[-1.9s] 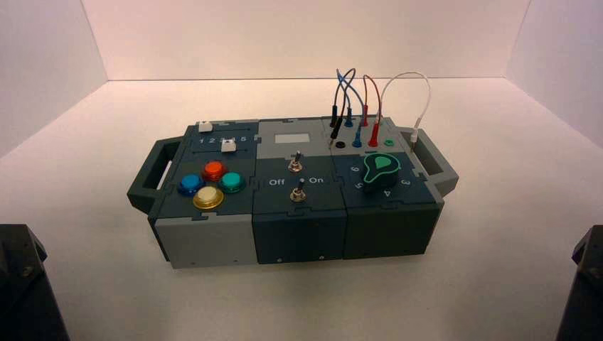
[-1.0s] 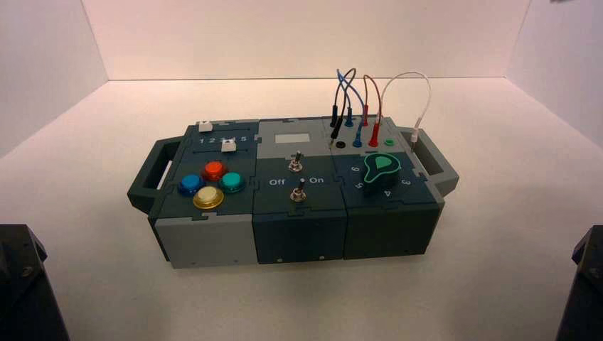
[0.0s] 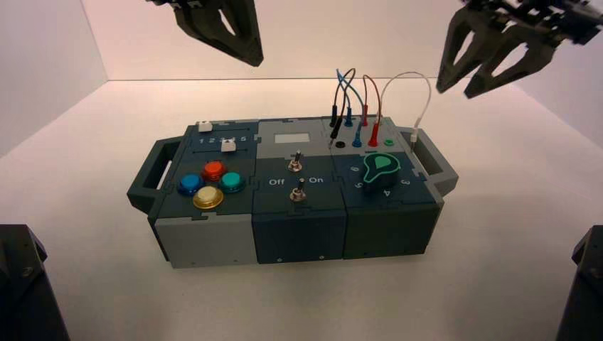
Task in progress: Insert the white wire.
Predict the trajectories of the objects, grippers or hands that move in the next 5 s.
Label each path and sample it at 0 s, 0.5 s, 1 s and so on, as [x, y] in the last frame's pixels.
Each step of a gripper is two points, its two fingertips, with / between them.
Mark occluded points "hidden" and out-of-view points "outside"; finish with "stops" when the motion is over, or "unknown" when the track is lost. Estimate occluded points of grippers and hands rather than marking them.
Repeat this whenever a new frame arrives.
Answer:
white wire: [407, 104] [407, 104] [407, 104] [407, 104] [407, 104] [407, 103] [406, 100] [403, 92] [400, 94] stops
robot's left gripper: [257, 59]/[257, 59] [262, 62]/[262, 62] [262, 63]/[262, 63] [262, 61]/[262, 61] [262, 60]/[262, 60] [262, 60]/[262, 60] [261, 60]/[261, 60] [261, 58]/[261, 58] [263, 67]/[263, 67] [267, 63]/[267, 63] [268, 64]/[268, 64]
robot's right gripper: [435, 76]/[501, 90] [400, 105]/[463, 116] [396, 121]/[458, 130] [395, 122]/[451, 130] [393, 123]/[445, 131] [411, 132]/[427, 134] [414, 126]/[424, 127] [407, 107]/[417, 108] [397, 111]/[407, 112] [394, 116]/[404, 116] [393, 120]/[403, 121]

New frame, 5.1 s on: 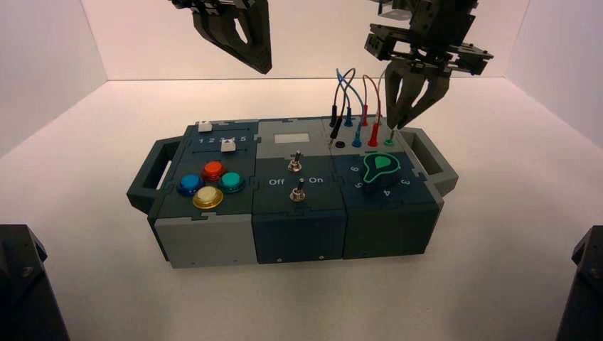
white wire: [397, 97] [395, 98] [395, 100] [394, 101] [390, 104] [389, 104] [383, 107] stops
grey control box with buttons and switches: [294, 188] [294, 188] [294, 188] [294, 188] [292, 189] [290, 189] [279, 193] stops
robot's right gripper: [393, 121]/[403, 122] [390, 122]/[400, 122] [390, 127]/[400, 127] [388, 129]/[398, 129] [381, 134]/[391, 134] [380, 136]/[390, 136] [373, 143]/[383, 142] [373, 143]/[383, 142] [359, 142]/[389, 139] [362, 141]/[392, 136] [359, 133]/[394, 128]

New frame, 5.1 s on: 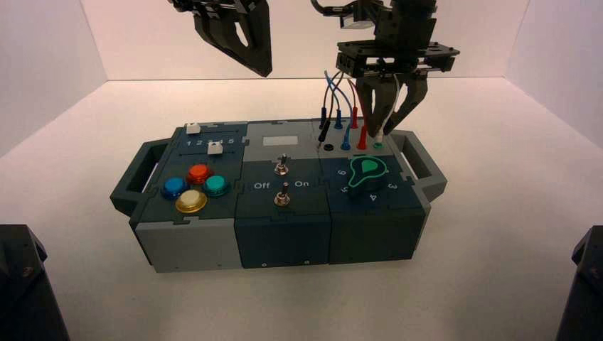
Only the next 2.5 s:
robot's right gripper: [361, 133]/[395, 127] [379, 128]/[384, 128] [380, 130]/[385, 130] [378, 135]/[383, 134] [371, 134]/[397, 129] [387, 126]/[414, 120]

